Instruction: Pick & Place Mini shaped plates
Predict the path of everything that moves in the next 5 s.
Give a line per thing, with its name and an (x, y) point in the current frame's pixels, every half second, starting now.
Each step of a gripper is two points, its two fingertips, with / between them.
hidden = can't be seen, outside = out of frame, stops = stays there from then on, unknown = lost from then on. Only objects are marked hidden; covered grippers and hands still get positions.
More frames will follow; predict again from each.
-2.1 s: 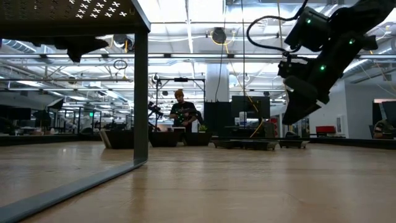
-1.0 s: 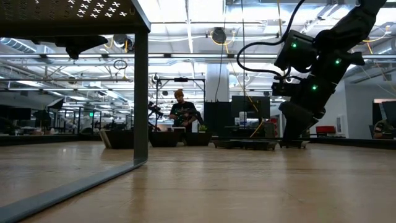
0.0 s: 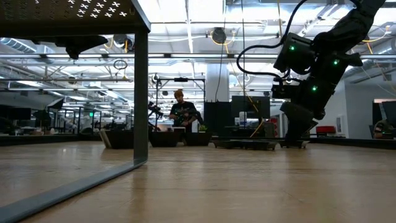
black square mini plate: (293, 144) (266, 103) (239, 63) hidden hidden hidden hidden hidden hidden hidden hidden
robot's right gripper: (289, 137)/(289, 137) (283, 131)/(283, 131) (243, 47)/(243, 47) outside outside outside outside outside outside (247, 86)/(250, 82) (259, 123)/(265, 122)

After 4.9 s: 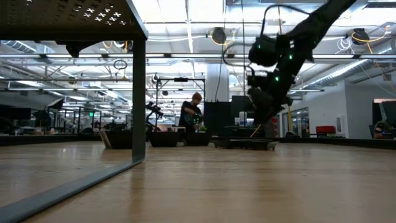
black square mini plate: (251, 143) (251, 143) (251, 143) (250, 143) (249, 143) (248, 143) (237, 120) (219, 83) (213, 68) (213, 67) (210, 62)
robot's left gripper: (112, 43)/(110, 34) (112, 41)/(110, 30) (111, 44)/(111, 33) (116, 54)/(117, 43) (121, 55)/(123, 44) (121, 55)/(123, 44) (125, 53)/(126, 41) (161, 42)/(161, 28) (197, 64)/(205, 57) (199, 60)/(207, 54) (206, 70)/(215, 65)
robot's right gripper: (257, 120)/(262, 119) (259, 129)/(265, 128) (258, 137)/(262, 135) (258, 134)/(259, 134) (257, 134)/(260, 134) (262, 139)/(264, 139) (247, 124)/(247, 124) (221, 65)/(221, 65) (220, 61)/(220, 61) (221, 64)/(221, 64) (219, 61)/(219, 61)

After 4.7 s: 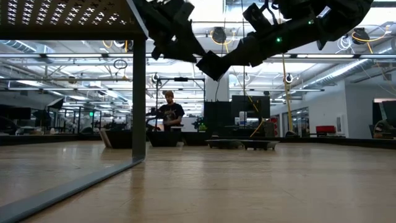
black square mini plate: (213, 66) (208, 59) (203, 53) (199, 47) hidden hidden hidden hidden hidden hidden hidden
robot's left gripper: (199, 62)/(208, 57) (203, 69)/(211, 65) (208, 63)/(209, 63) (195, 46)/(195, 45) outside outside (113, 7)/(111, 3) (112, 7)/outside outside (180, 32)/(179, 21) (180, 42)/(181, 32)
robot's right gripper: (220, 61)/(220, 61) (219, 62)/(219, 62) (219, 61)/(219, 61) (226, 43)/(227, 44) (238, 28)/(239, 30) (237, 26)/(238, 28) (237, 26)/(238, 28) (237, 26)/(238, 29) (240, 37)/(241, 41) (265, 113)/(268, 113) (263, 135)/(265, 136)

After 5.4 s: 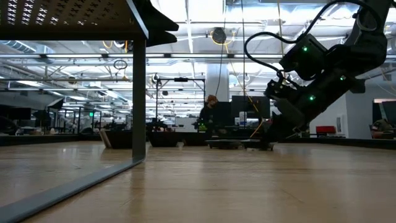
black square mini plate: (258, 146) (254, 144) (233, 72) (233, 54) (232, 50) (232, 47) (231, 43) hidden hidden hidden hidden
robot's left gripper: (180, 42)/(181, 32) (180, 42)/(181, 32) (185, 35)/(187, 22) (213, 55)/(226, 43) (220, 49)/(230, 38) (220, 49)/(226, 42) (223, 44)/(224, 44) (214, 12)/(214, 12) outside outside (105, 7)/(104, 6)
robot's right gripper: (265, 142)/(266, 142) (258, 136)/(258, 136) (238, 66)/(238, 66) (239, 49)/(239, 49) (240, 38)/(240, 38) (239, 33)/(239, 33) (239, 37)/(240, 38) (253, 44)/(254, 45) (257, 43)/(258, 44) (257, 44)/(258, 46) (256, 47)/(257, 48)

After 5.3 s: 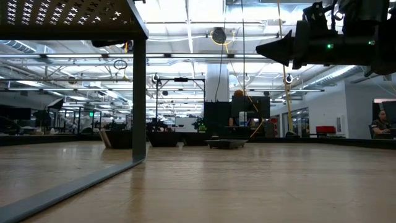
black square mini plate: (231, 143) (231, 143) (231, 143) (231, 143) (231, 143) (231, 143) (230, 143) (228, 137) (220, 100) (211, 49) (209, 34)
robot's left gripper: (106, 10)/(104, 3) (114, 12)/(111, 2) (150, 2)/outside (156, 19)/(155, 16) (153, 22)/(151, 19) (153, 26)/(152, 22) (154, 30)/(153, 26) (154, 30)/(153, 27) (161, 35)/(161, 28) (189, 53)/(195, 37) (201, 48)/(206, 37)
robot's right gripper: (256, 47)/(257, 48) (256, 48)/(257, 49) (256, 48)/(257, 49) (256, 52)/(256, 55) (233, 67)/(236, 69) (232, 127)/(238, 126) (235, 140)/(238, 138) (235, 139)/(235, 139) (227, 84)/(227, 84) (217, 35)/(217, 35) (216, 26)/(216, 26)

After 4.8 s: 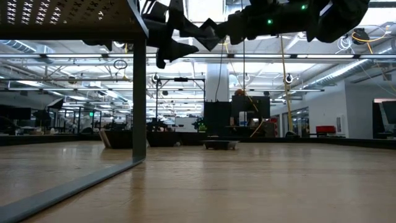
black square mini plate: (209, 35) (209, 34) (207, 23) (193, 1) hidden hidden hidden hidden hidden hidden hidden
robot's left gripper: (200, 49)/(207, 35) (202, 45)/(204, 40) (200, 31)/(200, 30) outside outside (96, 11)/(96, 10) (110, 13)/(109, 8) (100, 4)/outside outside outside (151, 24)/(151, 22)
robot's right gripper: (216, 27)/(216, 27) (216, 27)/(216, 27) (212, 36)/(216, 36) (219, 50)/(226, 48) (219, 45)/(227, 44) (219, 47)/(227, 45) (219, 49)/(227, 47) (219, 52)/(227, 49) (219, 52)/(227, 49) (221, 72)/(228, 72) (224, 117)/(230, 118)

